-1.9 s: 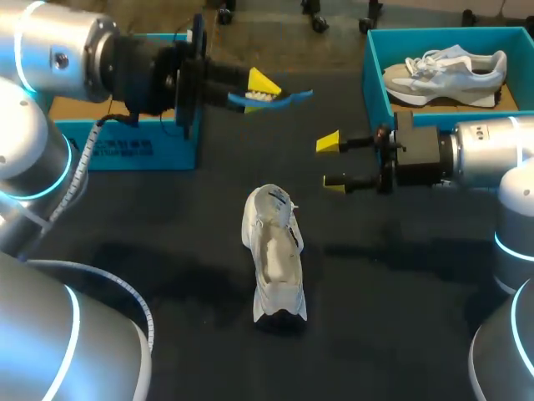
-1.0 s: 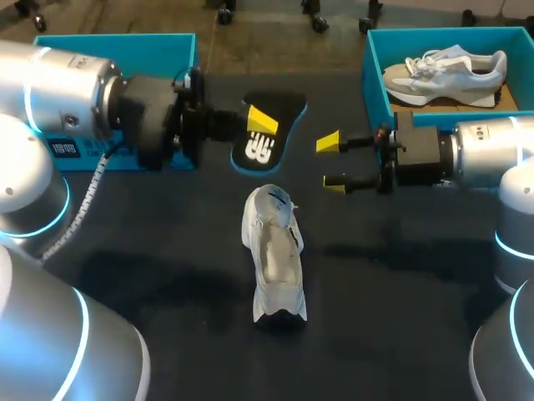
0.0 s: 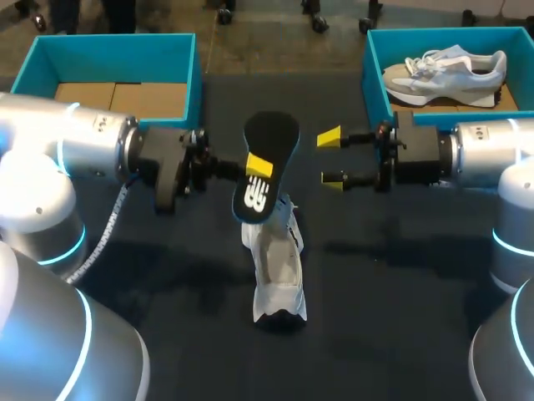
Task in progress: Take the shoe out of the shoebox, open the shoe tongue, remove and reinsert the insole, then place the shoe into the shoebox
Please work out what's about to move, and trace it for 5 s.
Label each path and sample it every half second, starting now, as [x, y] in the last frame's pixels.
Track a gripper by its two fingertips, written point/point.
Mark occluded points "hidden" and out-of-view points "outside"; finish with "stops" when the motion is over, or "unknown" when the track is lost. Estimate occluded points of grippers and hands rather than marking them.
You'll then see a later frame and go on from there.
black insole with blue underside: [267, 165] [267, 174] [279, 170] [279, 170] [279, 169] [279, 166] [278, 165] [282, 172] stops
robot's left gripper: [271, 174]/[271, 175] [270, 182]/[270, 184] [285, 182]/[285, 183] [287, 178]/[287, 180] [289, 180]/[288, 181] [288, 181]/[288, 182] [289, 179]/[288, 187] [248, 154]/[240, 189] [227, 137]/[218, 174] [246, 99]/[220, 136] [266, 74]/[229, 109]
robot's right gripper: [317, 144]/[321, 177] [309, 137]/[314, 169] [289, 134]/[293, 169] [282, 145]/[284, 167] [283, 148]/[284, 162] [281, 152]/[282, 159] [280, 155]/[280, 156] [285, 164]/[285, 166] stops

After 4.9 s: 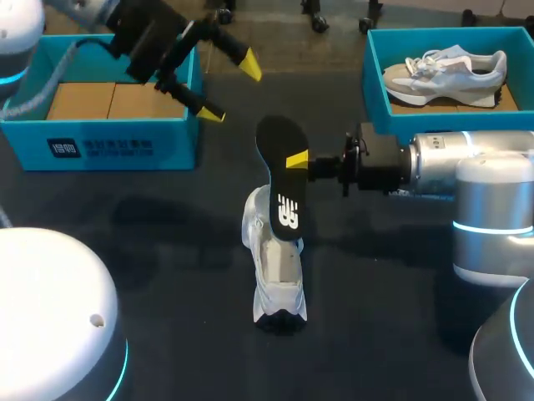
robot's left gripper: [258, 79]/[224, 116] [294, 81]/[245, 105] [307, 103]/[255, 113] [317, 98]/[263, 99] [291, 96]/[237, 105] [275, 99]/[229, 122] [261, 101]/[227, 134] [261, 119]/[237, 155] [271, 127]/[257, 164] [277, 134]/[273, 165] [282, 146]/[282, 156]

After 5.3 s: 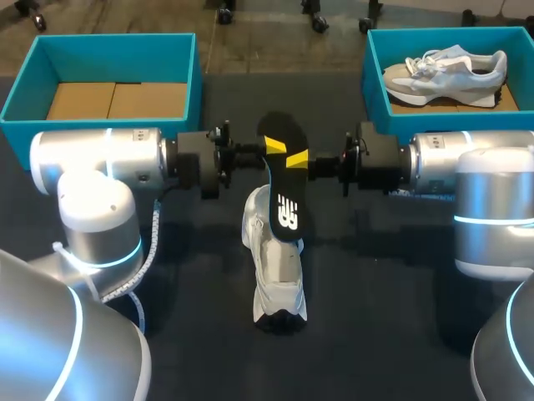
black insole with blue underside: [285, 175] [286, 178] [279, 194] [279, 209] [287, 218] [293, 238] [290, 236] [285, 242] [281, 246] [283, 251] [281, 258]
robot's left gripper: [285, 150]/[285, 154] [287, 151]/[287, 153] [286, 169]/[286, 172] [277, 172]/[276, 175] [292, 196]/[292, 199] [292, 213]/[292, 216] [287, 230]/[286, 233] [284, 241]/[284, 245] [280, 249]/[280, 252] [282, 252]/[282, 256] [280, 258]/[280, 261]
robot's right gripper: [286, 165]/[286, 167] [287, 164]/[287, 170] [311, 161]/[319, 175] [330, 161]/[332, 167] [350, 174]/[356, 166] [354, 200]/[362, 183] [348, 225]/[359, 207] [341, 248]/[350, 224] [340, 262]/[348, 234] [333, 275]/[336, 239] [317, 279]/[319, 240]

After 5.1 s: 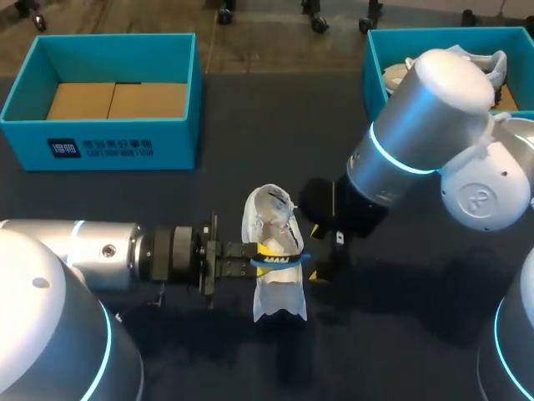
black insole with blue underside: [281, 260] [269, 275] [273, 282] [279, 281] [283, 281] [286, 280] [285, 277] [288, 270] [286, 270] stops
robot's left gripper: [281, 260]/[281, 264] [273, 268]/[273, 271] [277, 272]/[277, 276] [283, 270]/[283, 273] [286, 270]/[286, 274] [287, 270]/[287, 273] [286, 267]/[286, 270] [289, 262]/[289, 265] [288, 261]/[288, 264] [289, 258]/[289, 270] [292, 265]/[292, 268]

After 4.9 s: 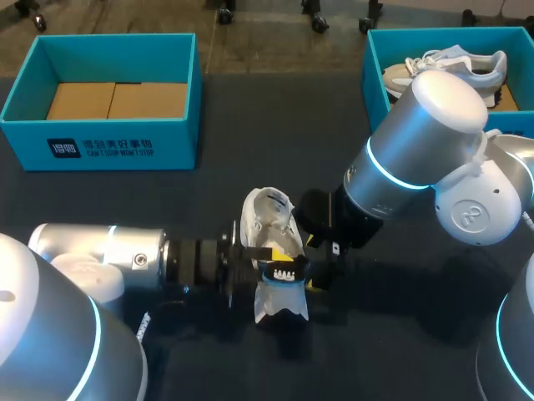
black insole with blue underside: [284, 269] [284, 269] [284, 260] [279, 265] [280, 266] [279, 260] [279, 260] [279, 258] [281, 254] stops
robot's left gripper: [292, 261]/[292, 271] [291, 267]/[291, 271] [289, 260]/[289, 263] [287, 261]/[287, 271] [288, 268]/[288, 271] [285, 260]/[285, 263] [288, 255]/[287, 270] [286, 266]/[286, 269] [286, 262]/[286, 265] [287, 256]/[286, 271] [282, 268]/[282, 271]

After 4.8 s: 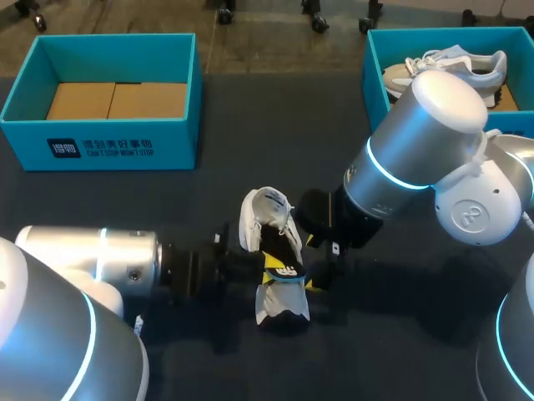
robot's left gripper: [283, 267]/[283, 270] [283, 265]/[283, 267] [286, 257]/[285, 271] [281, 268]/[281, 271] [287, 259]/[285, 269] [287, 263]/[284, 277] [286, 265]/[285, 267] [288, 254]/[282, 274] [281, 252]/[273, 274] [276, 245]/[263, 265] [267, 243]/[248, 259]
robot's right gripper: [311, 289]/[312, 250] [311, 289]/[312, 250] [311, 289]/[312, 250] [311, 289]/[312, 250] [311, 289]/[312, 250] [311, 289]/[312, 250] [311, 289]/[312, 250] [311, 289]/[312, 250] [322, 280]/[321, 242] [367, 266]/[359, 227] [383, 263]/[374, 224]

